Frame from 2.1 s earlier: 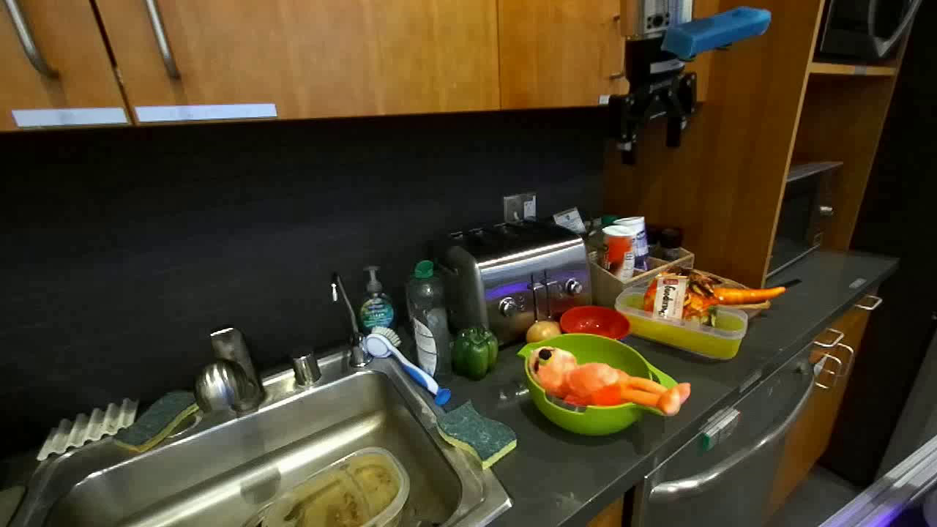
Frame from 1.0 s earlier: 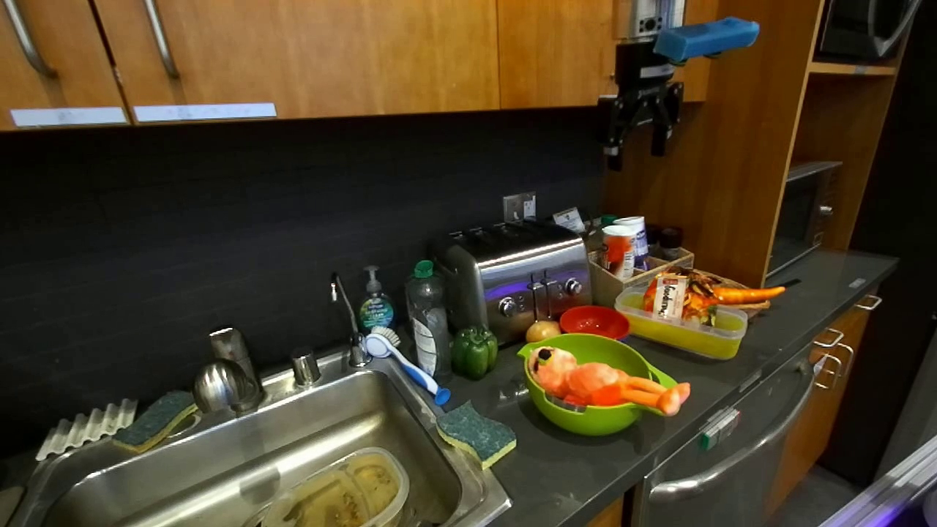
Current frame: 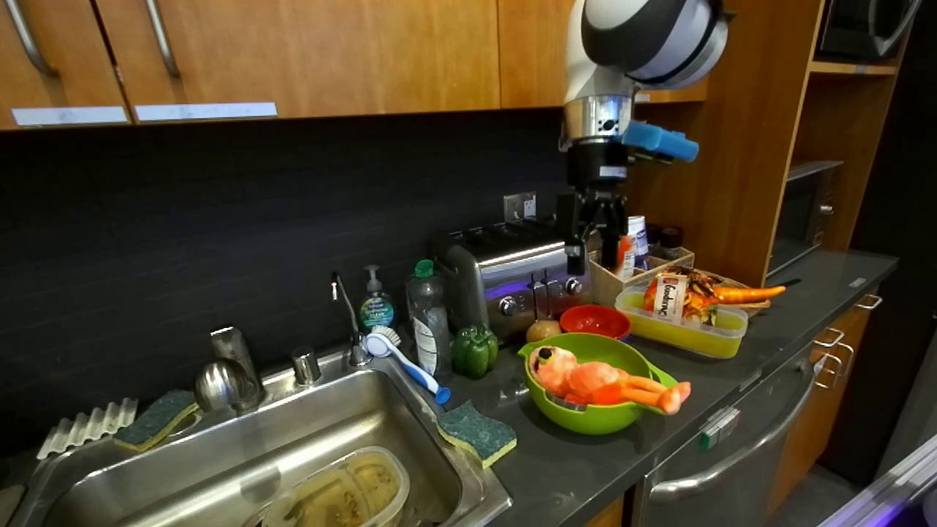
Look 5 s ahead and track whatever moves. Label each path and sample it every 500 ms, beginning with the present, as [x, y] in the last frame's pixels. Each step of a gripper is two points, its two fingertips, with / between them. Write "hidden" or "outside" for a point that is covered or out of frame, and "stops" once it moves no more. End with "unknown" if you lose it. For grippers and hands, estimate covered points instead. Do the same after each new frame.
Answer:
gripper: [608, 268]/[578, 274] [609, 282]/[584, 288] [596, 296]/[572, 302] [591, 302]/[566, 309] [590, 313]/[566, 321] [593, 348]/[570, 359] [585, 361]/[563, 372] [578, 363]/[556, 374] [583, 389]/[569, 395] [578, 393]/[572, 396] [572, 394]/[566, 397]

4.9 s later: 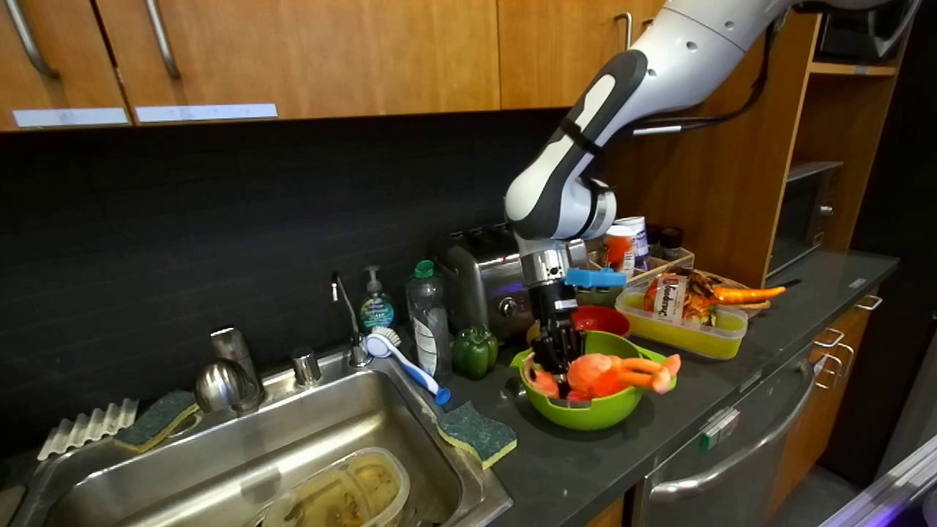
pink plush flamingo: [591, 375] [585, 373] [578, 367] [572, 353] [572, 324] [615, 298] [673, 274] [709, 244] [735, 239] [741, 243] [730, 247]
gripper: [574, 394]/[568, 397] [563, 390]/[557, 393] [554, 378]/[548, 381] [548, 360]/[542, 363] [544, 325]/[536, 327] [571, 292]/[563, 292] [643, 280]/[637, 280] [680, 252]/[675, 252] [705, 243]/[701, 242] [724, 250]/[720, 249] [700, 249]/[695, 247]

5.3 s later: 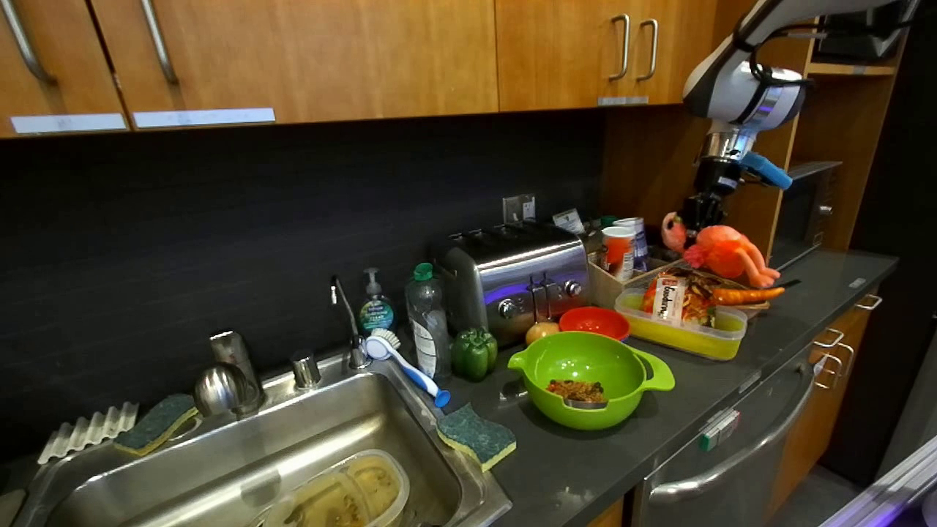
pink plush flamingo: [717, 249] [720, 250] [718, 250] [713, 252] [708, 252] [708, 255] [712, 261] [717, 267] [716, 275] stops
gripper: [695, 251]/[690, 249] [698, 250]/[693, 249] [693, 251]/[689, 249] [694, 253]/[689, 251] [685, 253]/[680, 252] [694, 245]/[688, 246] [706, 264]/[699, 264] [705, 267]/[696, 267] [715, 255]/[690, 257] [733, 241]/[700, 249] [735, 252]/[702, 263]

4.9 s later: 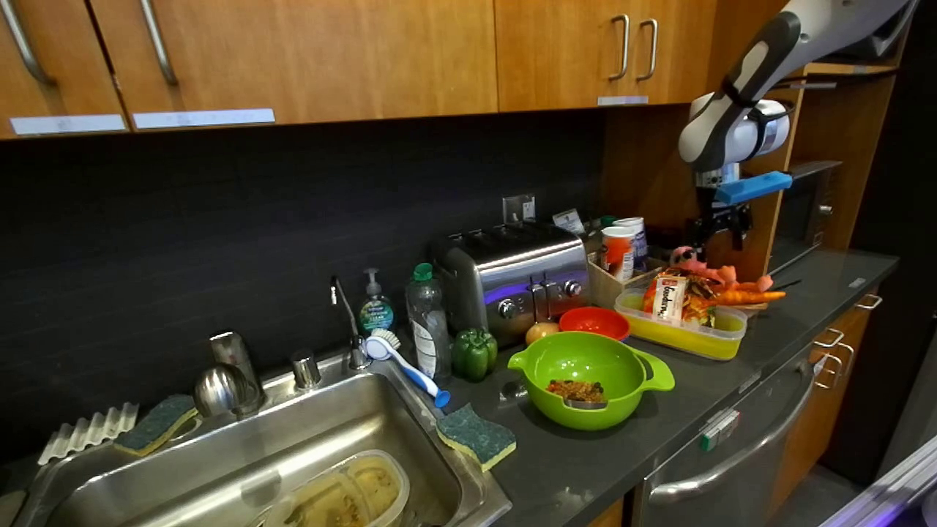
gripper: [736, 250]/[703, 261] [721, 259]/[690, 273] [705, 245]/[676, 262] [699, 223]/[670, 241] [701, 237]/[673, 255] [697, 252]/[672, 269] [708, 263]/[687, 278] [717, 277]/[702, 289] [719, 289]/[713, 295] stops

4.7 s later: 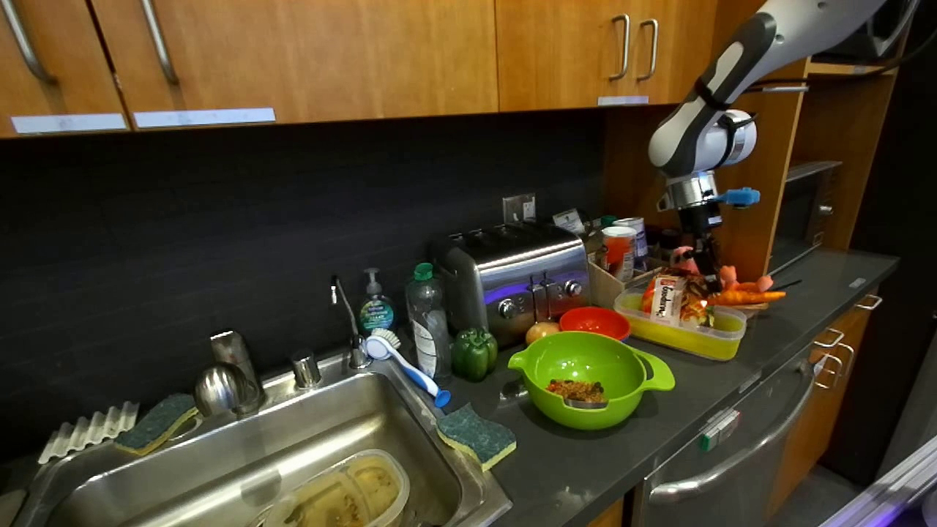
orange noodle packet: [678, 302] [678, 302] [678, 302] [678, 302] [679, 298] [680, 296] [681, 296] [681, 298] [681, 299] [683, 290] [681, 274]
gripper: [717, 290]/[716, 291] [715, 282]/[710, 288] [708, 276]/[706, 284] [702, 284]/[704, 289] [700, 287]/[701, 289] [700, 284]/[700, 284] [701, 284]/[701, 284] [705, 287]/[704, 288] [708, 287]/[707, 289] [707, 275]/[705, 276] [707, 249]/[705, 250]

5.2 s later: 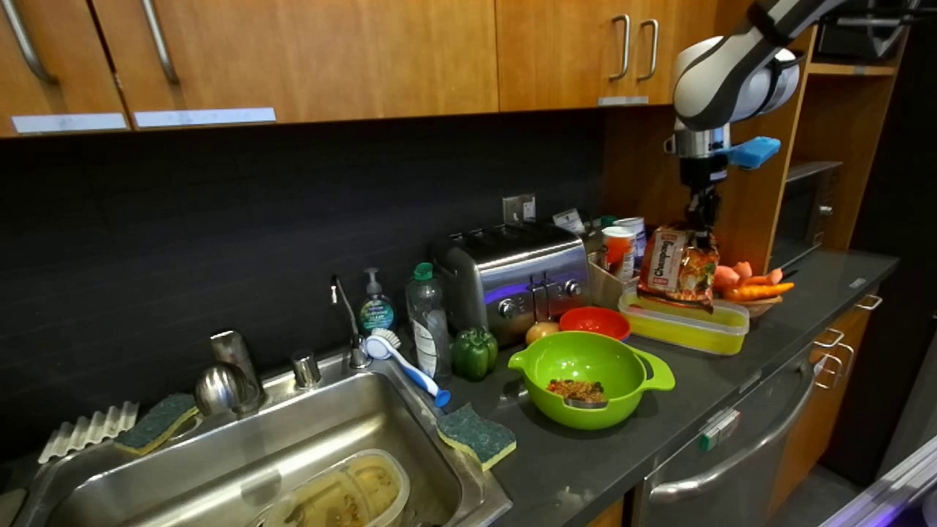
orange noodle packet: [679, 268] [672, 279] [662, 275] [654, 263] [653, 262] [639, 260] [625, 274] [619, 298] [599, 305] [583, 311] [590, 324]
gripper: [705, 245]/[704, 246] [696, 252]/[695, 254] [686, 250]/[685, 252] [680, 234]/[679, 236] [682, 234]/[681, 236] [668, 232]/[667, 234] [654, 246]/[653, 248] [647, 267]/[647, 269] [623, 273]/[623, 275] [607, 281]/[607, 282] [614, 298]/[614, 300]

